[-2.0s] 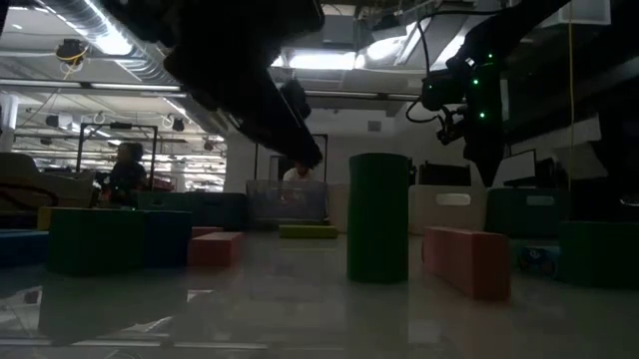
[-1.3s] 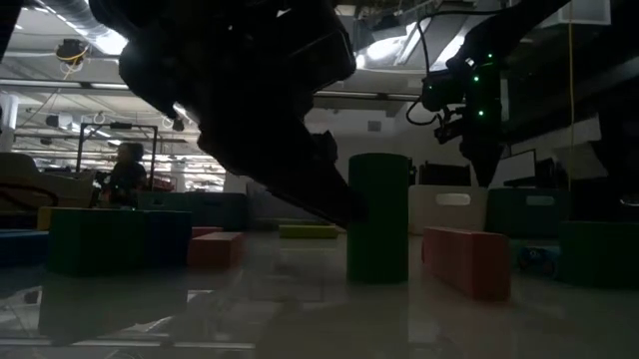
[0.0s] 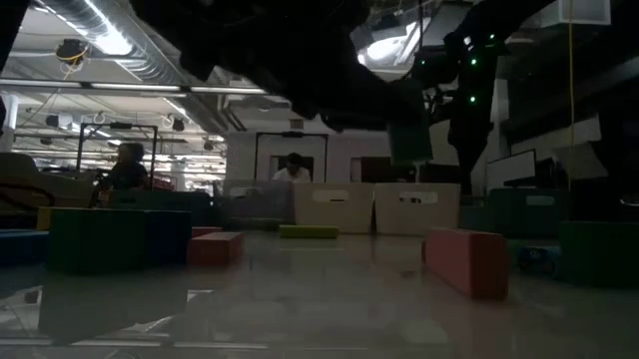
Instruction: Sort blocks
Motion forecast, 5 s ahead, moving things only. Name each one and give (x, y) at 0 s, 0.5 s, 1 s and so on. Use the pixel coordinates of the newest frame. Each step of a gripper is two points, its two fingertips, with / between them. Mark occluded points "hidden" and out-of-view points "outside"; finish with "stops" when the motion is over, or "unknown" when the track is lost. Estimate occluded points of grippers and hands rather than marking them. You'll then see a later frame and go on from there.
green cylinder: (408, 123) (392, 119) (382, 117) hidden hidden hidden hidden hidden hidden hidden hidden
robot's left gripper: (414, 123)/(413, 116) (391, 122)/(395, 119) (385, 110)/(388, 106) (392, 87)/(395, 82) (391, 87)/(394, 82) (381, 92)/(389, 86) (290, 134)/(300, 134) (221, 170)/(234, 174) (196, 181)/(210, 186) (184, 182)/(197, 188) (171, 178)/(184, 186)
robot's right gripper: (466, 174)/(470, 165) (447, 140)/(446, 147) (389, 107)/(390, 116) (381, 118)/(383, 124) (381, 120)/(382, 122) (387, 125)/(389, 124) (442, 139)/(444, 133) (485, 160)/(490, 156) (486, 161)/(492, 158) (485, 161)/(494, 156) (451, 156)/(461, 158)

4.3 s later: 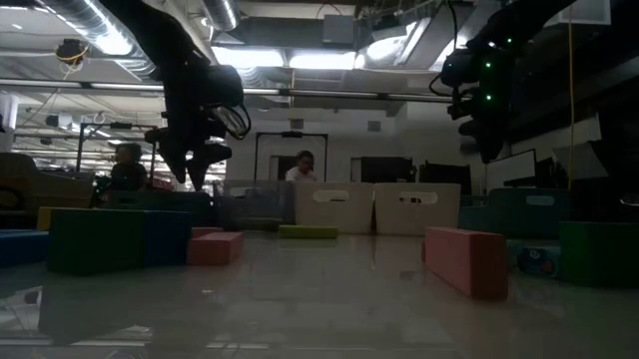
lime green flat block: (308, 231) (308, 231) (308, 231) (308, 231) (308, 231) (308, 231) (308, 231) (308, 231) (308, 231) (292, 196) (284, 157)
clear plastic bin: (257, 205) (257, 205) (257, 205) (271, 206) (286, 206) stops
white plastic bin: (333, 207) (333, 207) (333, 207) (350, 208) (366, 208) (371, 208) stops
white plastic bin: (417, 208) (417, 208) (417, 208) (434, 209) (450, 209) (455, 209) stops
dark blue bin: (182, 211) (182, 211) (182, 211) (199, 211) (215, 211) stops
teal bin: (138, 209) (138, 209) (138, 209) (150, 210) (161, 210) stops
robot's left gripper: (184, 182)/(197, 188) (179, 181)/(192, 188) (157, 171)/(171, 181) (151, 197)/(162, 203) (184, 206)/(193, 208) (200, 177)/(208, 178) (205, 171)/(213, 171) (228, 167)/(234, 166) (233, 164)/(238, 162) (136, 184)/(139, 185) (110, 184)/(109, 185)
robot's right gripper: (489, 161)/(496, 156) (479, 162)/(489, 158) (411, 141)/(417, 148) (392, 176)/(397, 177) (409, 185)/(414, 181) (403, 156)/(405, 155) (368, 159)/(366, 159) (330, 203)/(324, 204) (322, 238)/(319, 234) (319, 221)/(318, 220) (292, 147)/(293, 144)

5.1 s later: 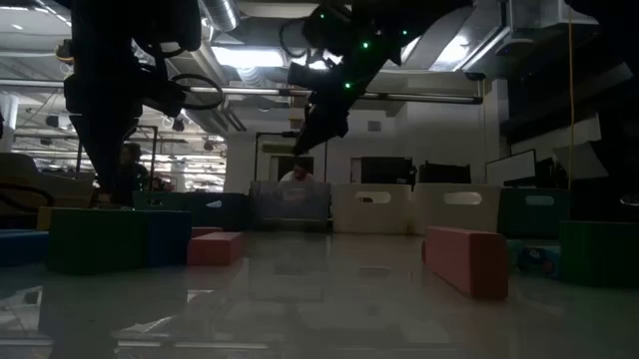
lime green flat block: (283, 150) (292, 211) stops
yellow-orange block: (62, 219) (62, 219) (62, 219) (62, 219) (62, 219) (60, 219) (56, 219) (49, 219) (37, 219) (24, 219) (20, 219)
robot's left gripper: (111, 185)/(110, 185) (103, 185)/(101, 184) (113, 184)/(112, 185) (97, 194)/(97, 195) (85, 206)/(90, 205) (63, 209)/(63, 208) (94, 233)/(94, 231) (107, 231)/(107, 230) (68, 217)/(46, 207) (64, 219)/(41, 211) (37, 190)/(17, 183)
robot's right gripper: (296, 149)/(297, 145) (305, 160)/(307, 155) (303, 159)/(305, 154) (304, 160)/(306, 155) (304, 160)/(306, 155) (327, 175)/(327, 169) (356, 136)/(356, 132) (375, 119)/(374, 118) stops

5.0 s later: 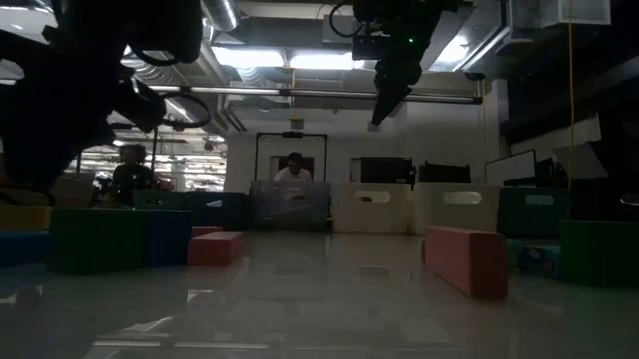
yellow-orange block: (20, 219) (20, 219) (103, 210) (186, 200) hidden hidden hidden hidden hidden hidden hidden
robot's left gripper: (37, 190)/(17, 183) (23, 207)/(4, 204) (32, 238)/(20, 240) (161, 215)/(159, 214) (318, 120)/(323, 118) (359, 144)/(365, 143) (358, 163)/(369, 163) (366, 166)/(376, 166) (345, 133)/(351, 131) (306, 137)/(310, 132) (277, 155)/(276, 149)
robot's right gripper: (376, 120)/(376, 120) (376, 120)/(376, 120) (390, 121)/(388, 124) (411, 170)/(402, 177) (448, 191)/(428, 196) (455, 184)/(430, 189) (457, 185)/(427, 190) (466, 248)/(436, 248) (473, 258)/(441, 258) (469, 247)/(438, 249) (470, 248)/(437, 248)

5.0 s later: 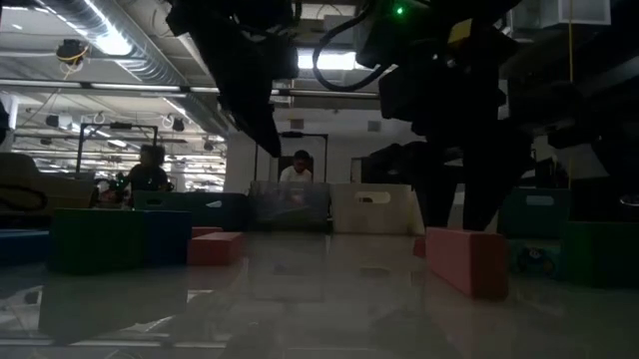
red rectangular block: (438, 247) (432, 243) (419, 242) (419, 207) (418, 172) (425, 174) hidden hidden hidden hidden hidden
red rectangular block: (202, 238) (202, 238) (202, 238) (202, 238) (202, 238) (197, 239) (194, 239) (212, 223) (362, 163) (428, 127) hidden
robot's left gripper: (277, 155)/(276, 149) (276, 147)/(270, 140) (234, 159)/(224, 150) (210, 185)/(205, 179) (198, 228)/(193, 232) (190, 246)/(184, 250) (186, 248)/(184, 249) (234, 228)/(232, 229) (381, 149)/(382, 149) (435, 102)/(437, 101) (435, 149)/(441, 149)
robot's right gripper: (470, 248)/(437, 248) (467, 258)/(435, 255) (437, 249)/(427, 247) (417, 180)/(408, 177) (438, 166)/(432, 164) (449, 167)/(445, 165) (449, 176)/(447, 175) (454, 176)/(449, 174) (446, 134)/(444, 133) (430, 114)/(430, 117) (449, 110)/(447, 115)

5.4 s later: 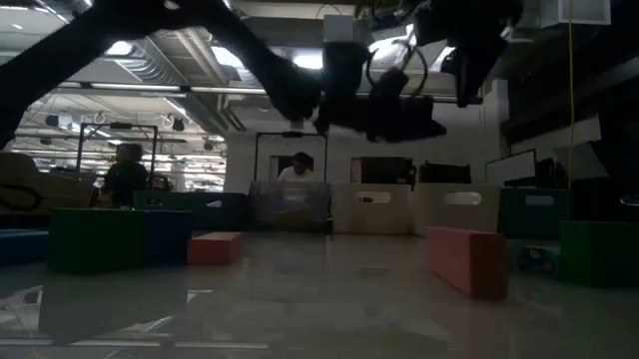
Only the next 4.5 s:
dark green block: (602, 253) (602, 253) (602, 253) (602, 253) (598, 241) (580, 182) (562, 123) (543, 108) (524, 123) (513, 132)
robot's left gripper: (433, 131)/(444, 130) (367, 126)/(370, 122) (295, 129)/(290, 118) (266, 114)/(254, 94) (247, 94)/(230, 67) (229, 87)/(208, 54) (234, 88)/(213, 57) (348, 90)/(345, 69) (358, 133)/(358, 119) (357, 135)/(357, 121)
robot's right gripper: (469, 96)/(463, 103) (513, 72)/(499, 84) (613, 71)/(559, 96) outside/(622, 194) outside/(602, 239) outside/(636, 244) (617, 128)/(598, 127) (498, 72)/(491, 68) (499, 103)/(497, 100) (500, 146)/(501, 144)

